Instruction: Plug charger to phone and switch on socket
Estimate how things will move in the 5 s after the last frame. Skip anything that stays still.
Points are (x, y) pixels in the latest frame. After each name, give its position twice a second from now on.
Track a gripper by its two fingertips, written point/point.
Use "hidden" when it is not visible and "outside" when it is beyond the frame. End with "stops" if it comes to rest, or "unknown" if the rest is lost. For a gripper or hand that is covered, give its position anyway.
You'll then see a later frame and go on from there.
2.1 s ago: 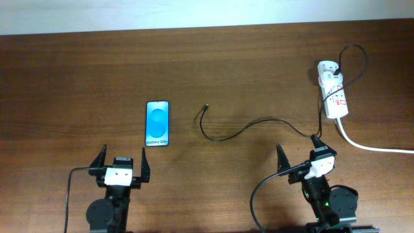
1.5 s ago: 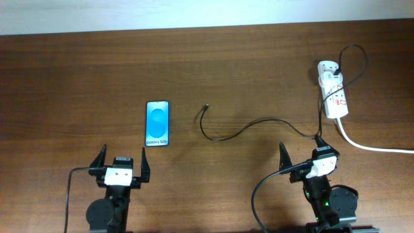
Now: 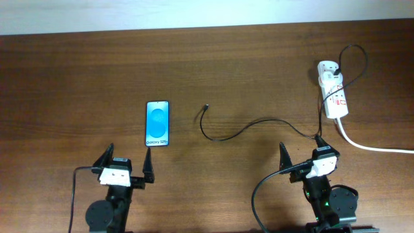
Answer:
blue-screen Galaxy phone: (157, 124) (157, 124) (157, 124) (157, 124) (157, 124) (157, 124) (157, 124) (157, 124) (157, 123) (156, 117) (158, 89)
robot's left gripper: (113, 145)/(148, 148) (105, 135)/(141, 137) (103, 85)/(139, 86) (113, 69)/(146, 68) (129, 89)/(159, 87) (135, 114)/(164, 112) (144, 120)/(172, 119) (144, 126)/(172, 124) (145, 124)/(168, 123) (146, 124)/(167, 122) (148, 87)/(170, 84)

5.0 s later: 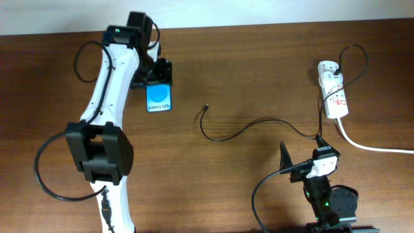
blue-screen Galaxy phone: (158, 89) (171, 78) (178, 86) (191, 80) (200, 74) (200, 74) (200, 74) (198, 76) (181, 90) (185, 93) (189, 94)
robot's left gripper: (148, 87)/(170, 84) (161, 76)/(182, 65) (163, 93)/(181, 75) (189, 88)/(199, 62) (195, 83)/(203, 55) (195, 83)/(203, 55) (195, 83)/(203, 55) (192, 85)/(201, 58) (170, 99)/(188, 80) (174, 98)/(192, 80) (174, 98)/(192, 80)
robot's right gripper: (282, 143)/(316, 135) (282, 143)/(316, 135) (282, 143)/(316, 135) (282, 143)/(316, 135) (282, 143)/(316, 135) (282, 143)/(316, 135) (282, 143)/(316, 135) (282, 143)/(315, 135) (268, 152)/(291, 141) (258, 145)/(272, 135) (236, 111)/(242, 106)

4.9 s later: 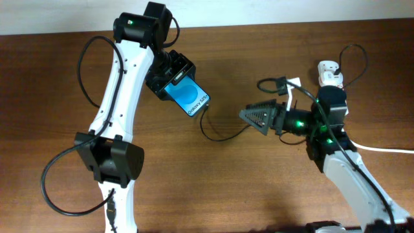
blue-screen Galaxy phone: (186, 93) (201, 98) (219, 106) (221, 105) (223, 104) (233, 97) (292, 99) (272, 71) (246, 59) (245, 56) (242, 54)
robot's left gripper: (174, 98)/(192, 80) (188, 104)/(205, 85) (207, 109)/(225, 90) (210, 109)/(227, 89) (209, 112)/(231, 86) (195, 103)/(221, 81) (209, 82)/(230, 79) (232, 65)/(244, 56) (231, 57)/(243, 49) (237, 52)/(245, 46) (238, 43)/(239, 41)
robot's right gripper: (241, 115)/(247, 108) (221, 99)/(231, 104) (219, 101)/(225, 105) (220, 101)/(225, 104) (221, 99)/(224, 101) (231, 101)/(232, 101) (310, 104)/(310, 104) (265, 70)/(265, 70) (247, 65)/(247, 65) (243, 64)/(242, 64) (240, 62)/(240, 63)

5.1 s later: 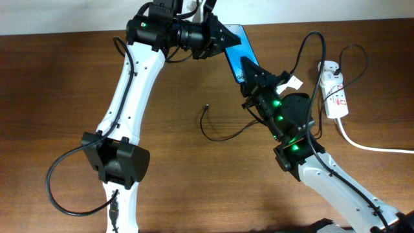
blue-screen Galaxy phone: (241, 54) (196, 61) (144, 68) (139, 69) (139, 69) (145, 70) (162, 64) (177, 51) (178, 52) (183, 54) (187, 56)
black charger cable: (294, 109) (294, 109) (294, 109) (294, 109) (294, 109) (301, 101) (299, 102) (281, 102) stops
robot's left gripper: (238, 43)/(239, 41) (219, 46)/(220, 45) (142, 56)/(143, 56) (136, 57)/(137, 57) (136, 58)/(137, 57) (138, 59)/(138, 58) (179, 50)/(180, 50) (178, 36)/(178, 36) (179, 37)/(179, 37) (188, 41)/(188, 41) (190, 42)/(191, 41)
robot's right gripper: (240, 63)/(240, 63) (222, 75)/(223, 97) (222, 129)/(237, 134) (202, 108)/(211, 111) (200, 109)/(206, 112) (209, 96)/(209, 96) (208, 119)/(208, 119) (189, 104)/(190, 104) (189, 103)/(190, 103) (190, 105)/(190, 105) (194, 104)/(194, 104)

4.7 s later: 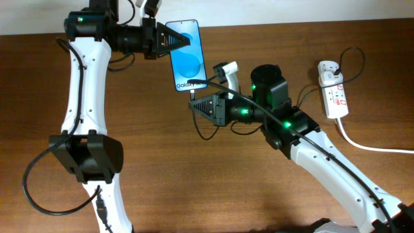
blue-screen Galaxy phone: (186, 56) (188, 56) (191, 57) (188, 61) (180, 84) (174, 111) (175, 117) (176, 120) stops
black charger cable: (281, 104) (282, 104) (282, 104) (280, 105) (276, 112) (273, 120) stops
robot's left gripper: (189, 41)/(189, 41) (191, 42)/(191, 42) (192, 43)/(193, 43) (194, 43)/(194, 43) (178, 81)/(179, 81) (173, 102)/(174, 102) (169, 109)/(176, 107) (165, 114)/(177, 112) (146, 89)/(166, 86) (98, 62)/(138, 60) (98, 62)/(138, 60)
robot's right gripper: (191, 105)/(191, 105) (196, 104)/(196, 104) (195, 103)/(196, 103) (195, 99)/(201, 95) (207, 109)/(220, 109) (209, 115)/(222, 115) (209, 115)/(222, 115) (209, 116)/(223, 116) (214, 125)/(233, 120) (288, 137)/(327, 136) (372, 102)/(397, 125)

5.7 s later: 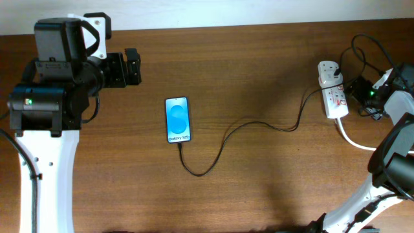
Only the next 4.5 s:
robot's left gripper: (98, 62)/(138, 60) (98, 62)/(138, 60) (98, 62)/(138, 60) (98, 62)/(138, 60) (98, 62)/(138, 60) (98, 62)/(138, 60) (98, 62)/(138, 60) (98, 62)/(138, 60) (94, 86)/(136, 88) (109, 145)/(145, 148)
robot's right gripper: (347, 85)/(367, 103) (342, 83)/(362, 100) (339, 85)/(361, 102) (346, 72)/(374, 87) (267, 100)/(298, 93) (286, 73)/(327, 57) (284, 138)/(321, 126) (280, 144)/(313, 136) stops

